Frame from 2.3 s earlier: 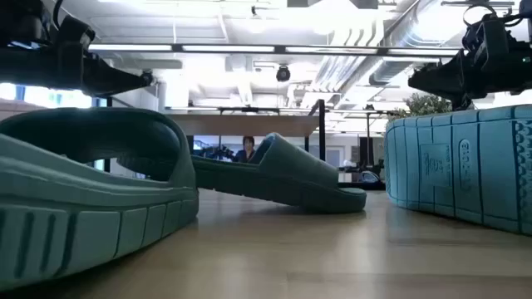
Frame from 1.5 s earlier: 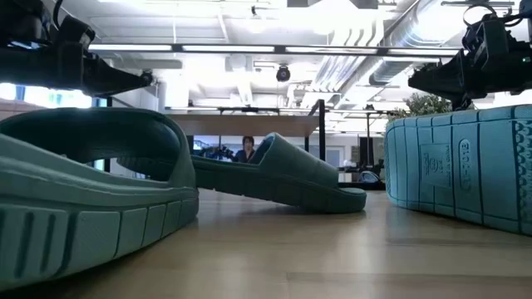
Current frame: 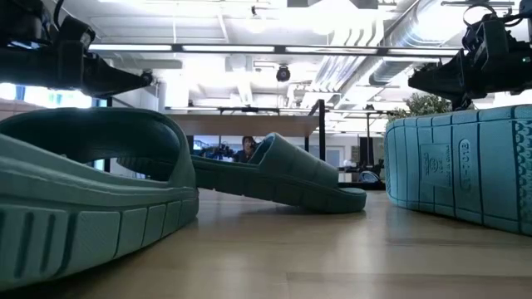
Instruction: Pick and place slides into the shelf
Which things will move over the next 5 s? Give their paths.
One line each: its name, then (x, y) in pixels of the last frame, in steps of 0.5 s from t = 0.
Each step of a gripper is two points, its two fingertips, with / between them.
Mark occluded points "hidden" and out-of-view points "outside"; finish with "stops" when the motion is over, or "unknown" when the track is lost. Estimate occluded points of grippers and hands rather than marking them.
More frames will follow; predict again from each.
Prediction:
robot's left gripper: (150, 79)/(149, 77) (150, 70)/(149, 63) outside outside outside outside outside outside outside outside outside

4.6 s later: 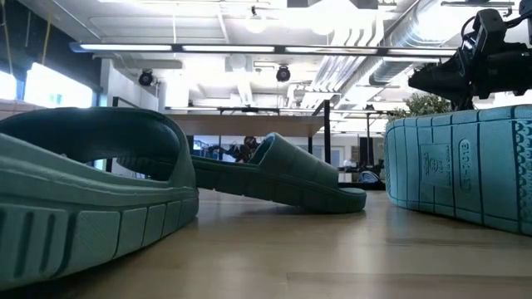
pink slide sandal: (12, 140) (12, 140) (12, 140) (13, 138) (17, 125) (28, 97) (50, 91) (73, 85) (86, 132) (103, 161) (111, 169)
robot's left gripper: outside outside outside outside outside outside (94, 71)/(94, 71) (125, 97)/(125, 97) (130, 130)/(130, 130) (121, 141)/(121, 141) (128, 148)/(128, 149)

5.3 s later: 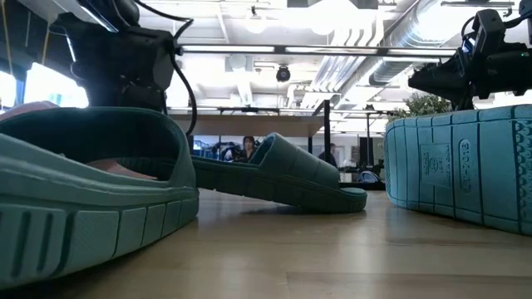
pink slide sandal: (115, 172) (115, 172) (115, 172) (115, 172) (115, 172) (115, 172) (121, 174) (130, 176) (135, 178) stops
robot's left gripper: (127, 147)/(124, 153) (115, 128)/(107, 136) (47, 72)/(28, 63) (11, 144)/(8, 143) (34, 179)/(33, 179) (63, 183)/(63, 183) (89, 181)/(89, 181) (115, 179)/(115, 179) (125, 178)/(125, 178) (123, 180)/(123, 180) (135, 75)/(134, 75)

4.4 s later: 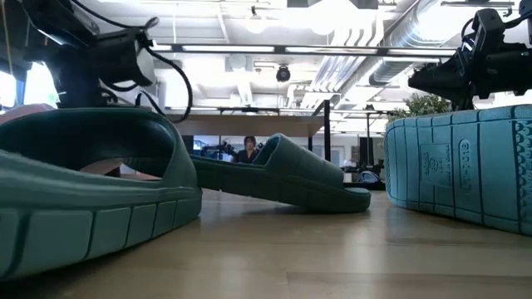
pink slide sandal: (48, 147) (48, 147) (48, 147) (48, 147) (48, 147) (48, 147) (53, 153) (63, 124) (75, 68) (91, 32) (118, 58)
robot's left gripper: (123, 184)/(123, 184) (140, 107)/(140, 107) outside outside (4, 60)/outside (26, 104)/(2, 116) (56, 127)/(40, 144) (66, 118)/(65, 119) (100, 53)/(100, 53) (132, 6)/(132, 6) (178, 70)/(178, 70)

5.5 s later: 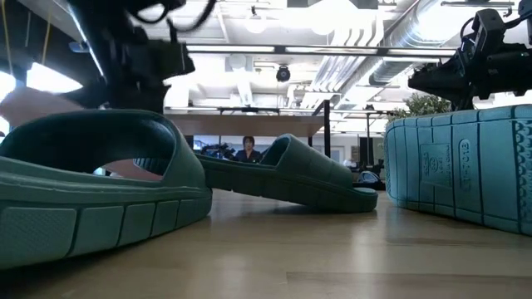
pink slide sandal: (93, 137) (129, 166) (140, 171) (151, 176) (158, 179) stops
robot's left gripper: (169, 136)/(169, 136) (175, 136)/(175, 136) (190, 142)/(190, 142) (193, 158)/(192, 159) (194, 146)/(185, 158) (196, 141)/(183, 158) (190, 141)/(171, 158) (164, 116)/(144, 121) (56, 91)/(53, 90) (75, 174)/(73, 174) (119, 183)/(119, 183)

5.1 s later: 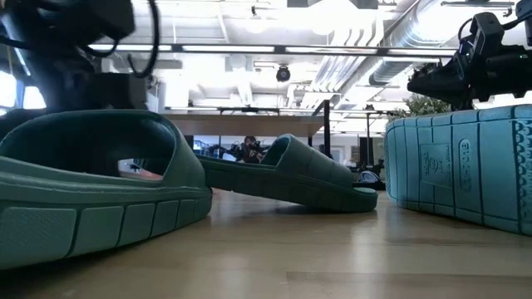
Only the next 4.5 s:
pink slide sandal: (158, 179) (169, 179) (173, 179) stops
robot's left gripper: (128, 181)/(128, 181) (152, 186)/(152, 186) (168, 185)/(168, 185) (170, 184)/(170, 185) (173, 189)/(172, 190) (179, 178)/(175, 180) (195, 120)/(190, 122) (257, 83)/(249, 90) (289, 108)/(281, 115) (302, 116)/(294, 124)

